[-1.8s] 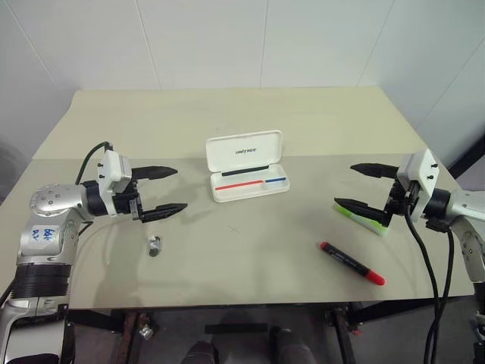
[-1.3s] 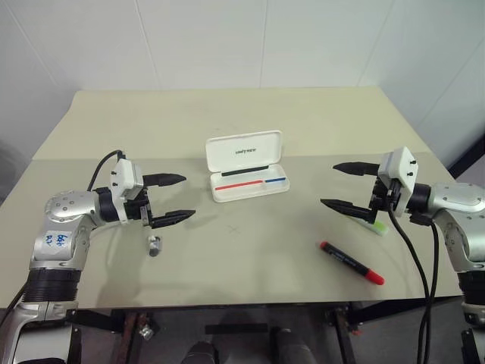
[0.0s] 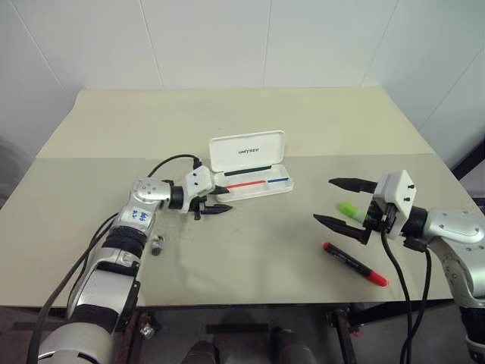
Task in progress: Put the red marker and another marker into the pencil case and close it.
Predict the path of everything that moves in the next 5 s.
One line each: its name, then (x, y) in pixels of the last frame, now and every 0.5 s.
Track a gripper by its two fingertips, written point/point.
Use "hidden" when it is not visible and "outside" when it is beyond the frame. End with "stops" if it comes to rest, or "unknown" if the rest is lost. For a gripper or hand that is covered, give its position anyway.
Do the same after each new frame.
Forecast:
white pencil case: (249, 166) (249, 166) (252, 167) (255, 169) (266, 201) (273, 209) (270, 207) stops
left gripper: (230, 191)/(233, 208) (235, 192)/(238, 208) (235, 198)/(237, 204) (237, 202)/(238, 207) (240, 229)/(241, 234) (249, 239)/(249, 244) (254, 233)/(255, 246) (235, 214)/(237, 238) (211, 192)/(214, 227) (189, 194)/(195, 228) (180, 193)/(185, 227)
right gripper: (328, 181)/(313, 215) (334, 178)/(317, 213) (336, 171)/(318, 206) (338, 166)/(318, 202) (337, 176)/(319, 211) (342, 193)/(326, 226) (342, 192)/(326, 224) (347, 203)/(330, 235) (353, 220)/(335, 250) (363, 241)/(349, 268) (361, 248)/(352, 266)

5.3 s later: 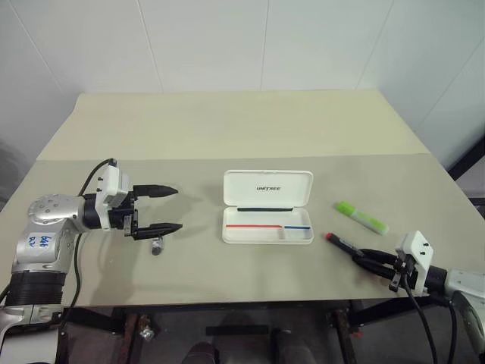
red and black marker: (356, 253) (370, 221) (296, 208) (279, 213) (269, 213) (265, 213) stops
left gripper: (179, 191)/(183, 225) (192, 187)/(195, 221) (187, 193)/(189, 227) (182, 198)/(185, 233) (183, 197)/(186, 232) (184, 197)/(188, 232) (192, 195)/(195, 231) (205, 192)/(206, 229) (218, 189)/(217, 227) (223, 187)/(222, 226) (220, 185)/(219, 224)
right gripper: (356, 250)/(352, 259) (374, 221)/(368, 230) (301, 203)/(297, 215) (280, 209)/(278, 218) (267, 201)/(266, 221) (260, 193)/(260, 224) (279, 191)/(276, 226) (318, 198)/(309, 225) (356, 204)/(343, 225) (366, 210)/(353, 224) (363, 210)/(353, 218)

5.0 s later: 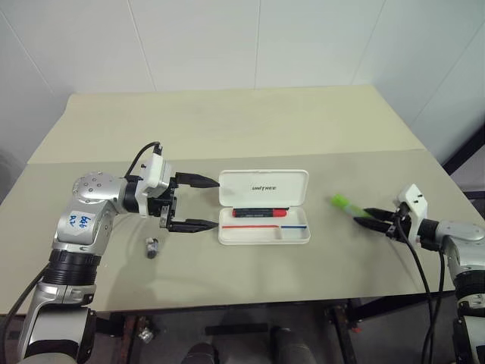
green highlighter: (358, 212) (346, 195) (286, 215) (264, 222) (258, 227) (253, 233) stops
left gripper: (220, 185)/(219, 224) (212, 191)/(212, 228) (194, 204)/(194, 240) (189, 209)/(189, 245) (189, 210)/(189, 246) (188, 211)/(189, 247) (188, 209)/(190, 246) (164, 211)/(175, 243) (144, 220)/(170, 238) (150, 230)/(177, 241) (158, 237)/(174, 241)
right gripper: (363, 210)/(353, 218) (352, 191)/(346, 205) (292, 209)/(287, 225) (270, 215)/(268, 231) (263, 220)/(262, 237) (255, 224)/(257, 242) (252, 209)/(253, 243) (283, 206)/(281, 245) (329, 190)/(316, 224) (319, 187)/(307, 220) (318, 184)/(305, 218)

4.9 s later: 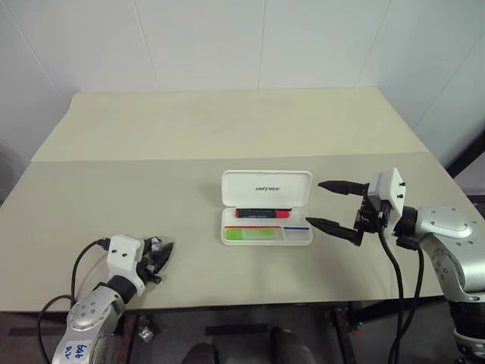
small grey eraser: (155, 246) (161, 244) (202, 234) (249, 231) (283, 227) (304, 231) stops
left gripper: (157, 237)/(174, 242) (162, 237)/(174, 238) (204, 228)/(214, 234) (253, 225)/(261, 237) (286, 221)/(294, 233) (306, 226)/(314, 238) (290, 220)/(297, 240) (275, 214)/(279, 243) (249, 207)/(253, 237) (215, 189)/(217, 199) (210, 170)/(210, 173)
right gripper: (318, 184)/(305, 218) (319, 185)/(307, 218) (342, 203)/(329, 234) (372, 223)/(357, 250) (376, 226)/(359, 255) (368, 221)/(349, 250) (363, 213)/(344, 243) (358, 205)/(339, 235) (351, 197)/(334, 228) (345, 189)/(331, 220) (346, 188)/(333, 219)

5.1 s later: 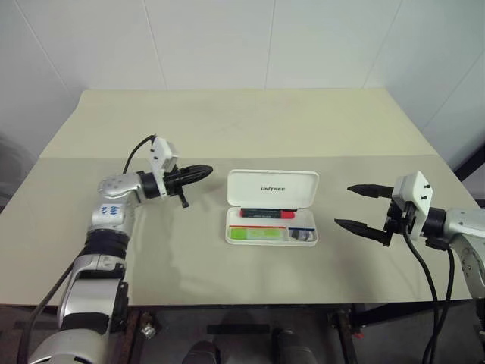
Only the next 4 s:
white pencil case: (269, 207) (272, 208) (274, 220) (273, 225) stops
left gripper: (212, 167)/(213, 170) (233, 168)/(234, 170) (243, 196)/(244, 199) (252, 220)/(252, 223) (255, 222)/(256, 225) (248, 216)/(249, 219) (219, 194)/(220, 202) (187, 175)/(196, 206) (189, 174)/(199, 206)
right gripper: (347, 189)/(334, 220) (344, 187)/(331, 218) (344, 191)/(331, 224) (344, 195)/(331, 227) (344, 196)/(330, 227) (343, 193)/(328, 224) (343, 188)/(329, 219) (348, 178)/(335, 210) (349, 177)/(336, 209)

